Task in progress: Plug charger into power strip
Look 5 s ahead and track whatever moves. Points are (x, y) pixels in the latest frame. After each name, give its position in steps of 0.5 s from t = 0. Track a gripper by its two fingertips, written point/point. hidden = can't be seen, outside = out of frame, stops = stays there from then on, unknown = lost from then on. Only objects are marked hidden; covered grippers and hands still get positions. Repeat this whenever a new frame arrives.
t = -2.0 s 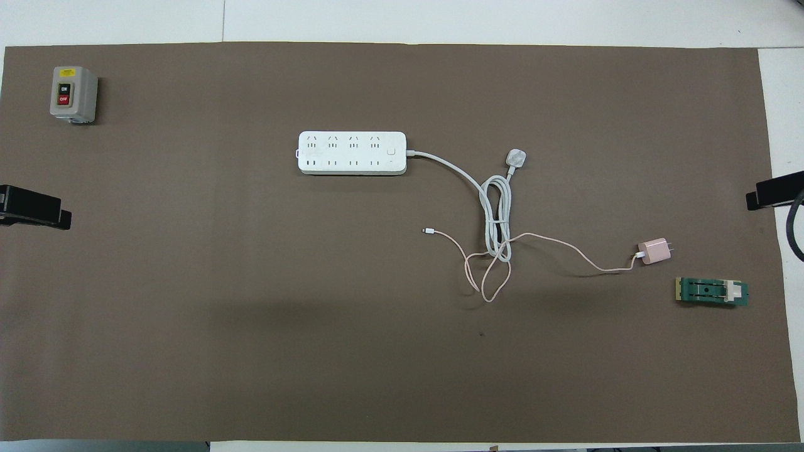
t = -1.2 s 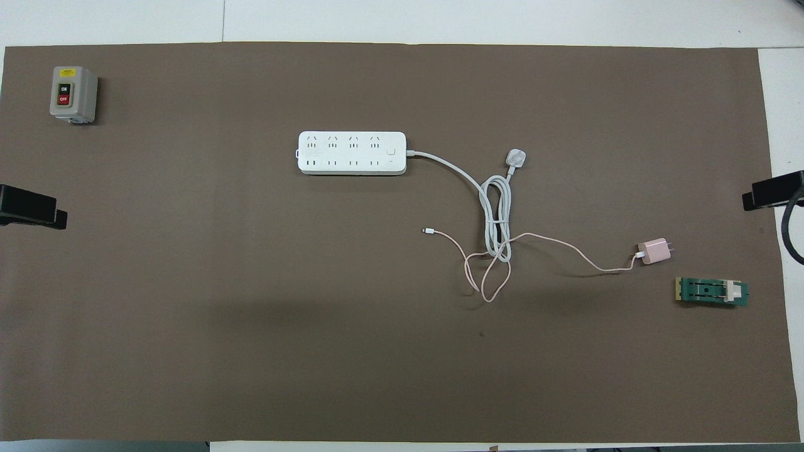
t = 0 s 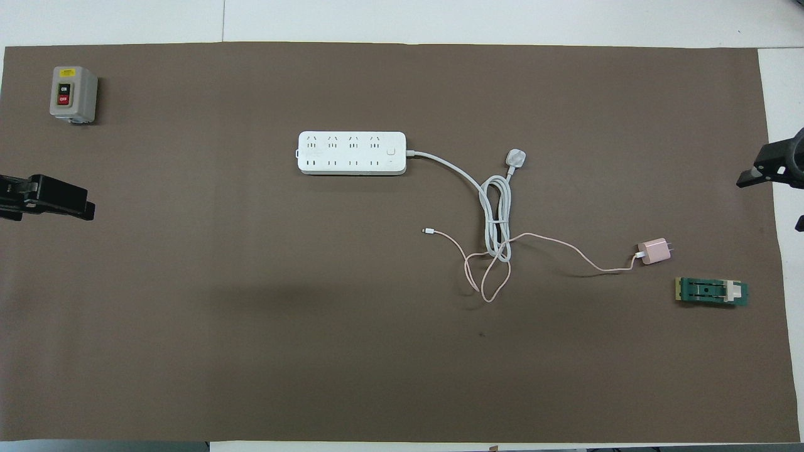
robot's left gripper: (87, 209)/(20, 211) (114, 194)/(55, 199) (207, 171)/(173, 186) (296, 123)/(285, 146) (295, 166)/(302, 178) (295, 214)/(307, 220) (293, 243)/(306, 247) (306, 227)/(316, 233) (315, 223)/(323, 234) (323, 219)/(331, 230) (329, 217)/(337, 228)
robot's right gripper: (785, 222)/(736, 175) (727, 223)/(704, 170) (693, 234)/(681, 181) (681, 250)/(668, 202) (680, 252)/(666, 206) (678, 260)/(665, 215) (669, 267)/(655, 223) (667, 266)/(653, 223) (664, 269)/(650, 227) stops

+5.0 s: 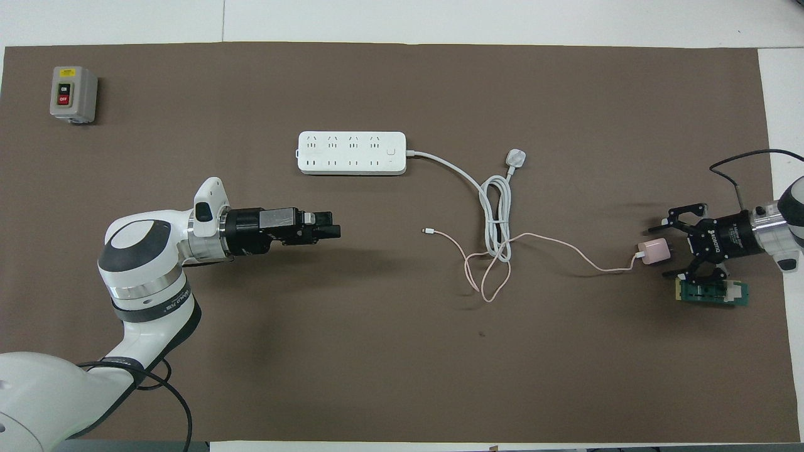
pink charger: (653, 251) (653, 250) (655, 240) (635, 199) (588, 181) (536, 178) (505, 181) (471, 181) (444, 178) (411, 182) (398, 183)
robot's left gripper: (329, 217)/(337, 228) (330, 213)/(338, 225) (330, 211)/(338, 223) (331, 210)/(339, 222) (331, 212)/(340, 224) (333, 211)/(342, 223) (333, 211)/(341, 222) (332, 206)/(340, 217) (332, 195)/(336, 204) (329, 193)/(332, 201) (324, 192)/(326, 200)
robot's right gripper: (663, 271)/(650, 230) (656, 261)/(650, 240) (659, 240)/(652, 218) (622, 199)/(617, 175) (577, 189)/(572, 164) (529, 192)/(523, 166) (498, 197)/(494, 171) (472, 192)/(469, 166) (428, 195)/(428, 168) (398, 198)/(400, 172) (398, 198)/(400, 172)

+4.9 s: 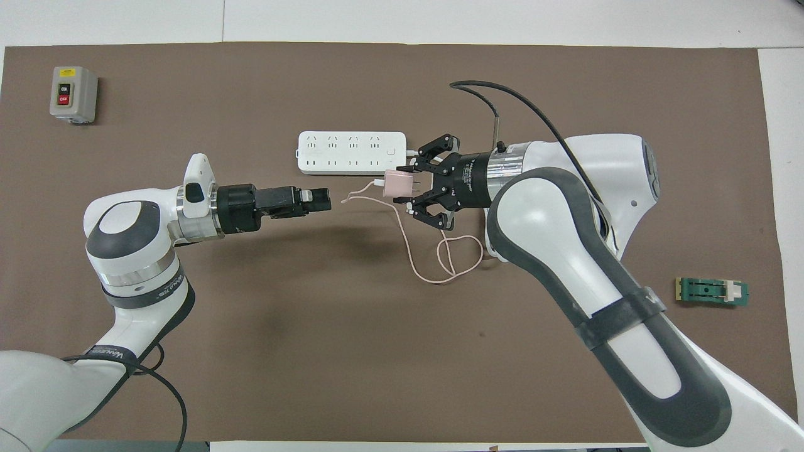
pink charger: (398, 183) (399, 183) (403, 181) (410, 172) (423, 159) (411, 154) (395, 158) (380, 177) (372, 187) stops
robot's left gripper: (325, 193)/(327, 201) (324, 179)/(323, 187) (344, 180)/(340, 191) (358, 173)/(352, 185) (368, 173)/(360, 186) (369, 175)/(362, 188) (370, 181)/(364, 193) (368, 184)/(363, 195) (355, 180)/(352, 191) stops
robot's right gripper: (398, 198)/(400, 172) (399, 198)/(401, 171) (402, 196)/(404, 169) (407, 188)/(411, 161) (424, 175)/(429, 148) (410, 166)/(416, 140) (392, 173)/(398, 146) (374, 191)/(379, 165) (369, 205)/(374, 179) stops

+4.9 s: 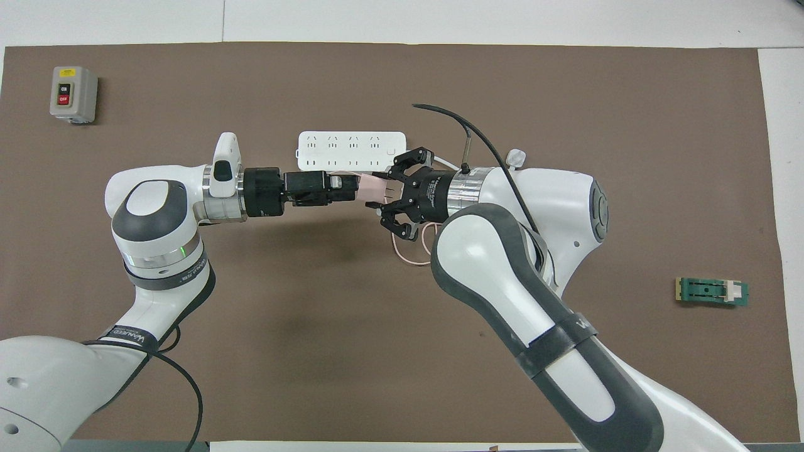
pink charger: (371, 188) (371, 189) (372, 190) (372, 190) (372, 190) (372, 190) (372, 190) (372, 191) (371, 193) (361, 185) (307, 168)
robot's left gripper: (355, 181)/(352, 191) (358, 179)/(353, 187) (360, 174)/(356, 182) (361, 181)/(355, 188) (361, 183)/(355, 189) (363, 180)/(358, 186) (367, 182)/(363, 187) (370, 188)/(368, 189) (370, 190)/(368, 191) (353, 175)/(352, 178) (300, 158)/(296, 164)
robot's right gripper: (370, 202)/(375, 177) (370, 202)/(376, 176) (371, 204)/(376, 178) (371, 204)/(376, 178) (370, 204)/(376, 179) (371, 204)/(376, 178) (371, 204)/(376, 178) (371, 205)/(376, 180) (370, 212)/(380, 168) (380, 202)/(393, 150) (414, 182)/(425, 127)

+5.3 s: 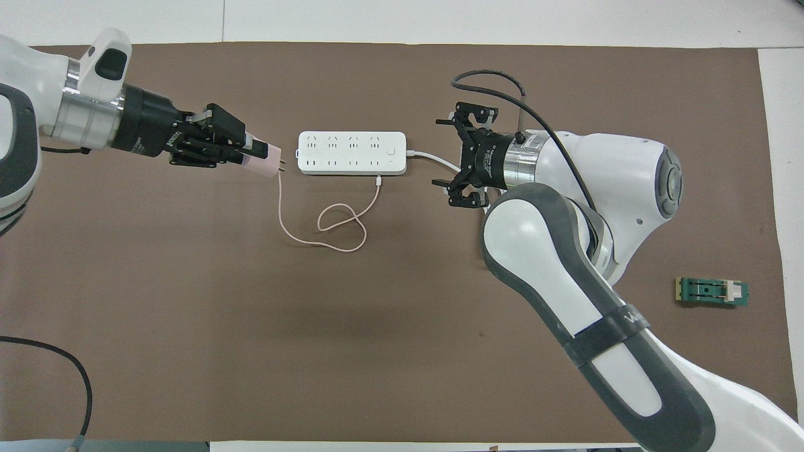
pink charger: (263, 158) (203, 184) (176, 182) (144, 186) (150, 194) (152, 191) (167, 181) (217, 165) (280, 149) (303, 143) (306, 140)
robot's left gripper: (263, 151)/(253, 158) (208, 176)/(192, 182) (180, 174)/(162, 180) (144, 175)/(124, 186) (158, 180)/(140, 193) (128, 181)/(108, 194) (141, 175)/(124, 192) (240, 145)/(233, 163) (285, 136)/(283, 152) (300, 136)/(299, 151) (299, 131)/(297, 146)
robot's right gripper: (439, 178)/(442, 123) (543, 178)/(524, 132) (599, 193)/(563, 154) (661, 220)/(607, 184) (736, 229)/(675, 199) (738, 233)/(677, 203) (741, 234)/(678, 204) (754, 235)/(690, 204) stops

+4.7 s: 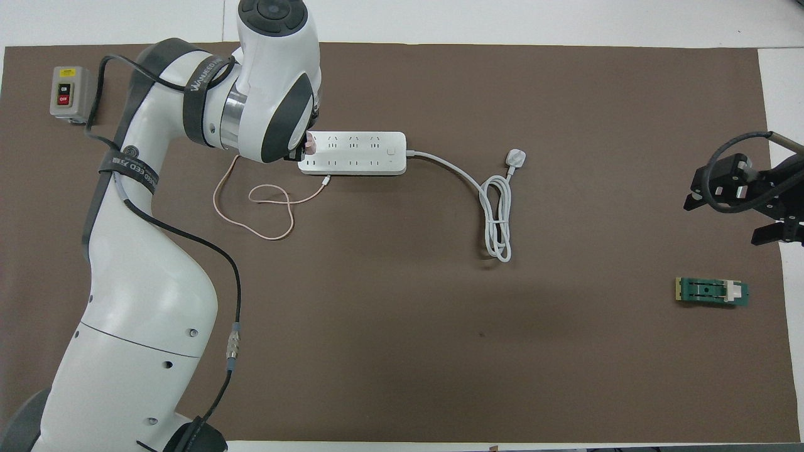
pink charger: (305, 142) (306, 138) (309, 138) (309, 144) (308, 149) (309, 152) (309, 154) stops
robot's left gripper: (300, 134)/(298, 149) (300, 129)/(299, 144) (305, 128)/(304, 143) (302, 135)/(301, 150) (303, 139)/(301, 153) (304, 142)/(302, 156) (304, 146)/(302, 160) (304, 145)/(302, 159) (305, 144)/(303, 159) (306, 147)/(303, 162) (307, 151)/(304, 165)

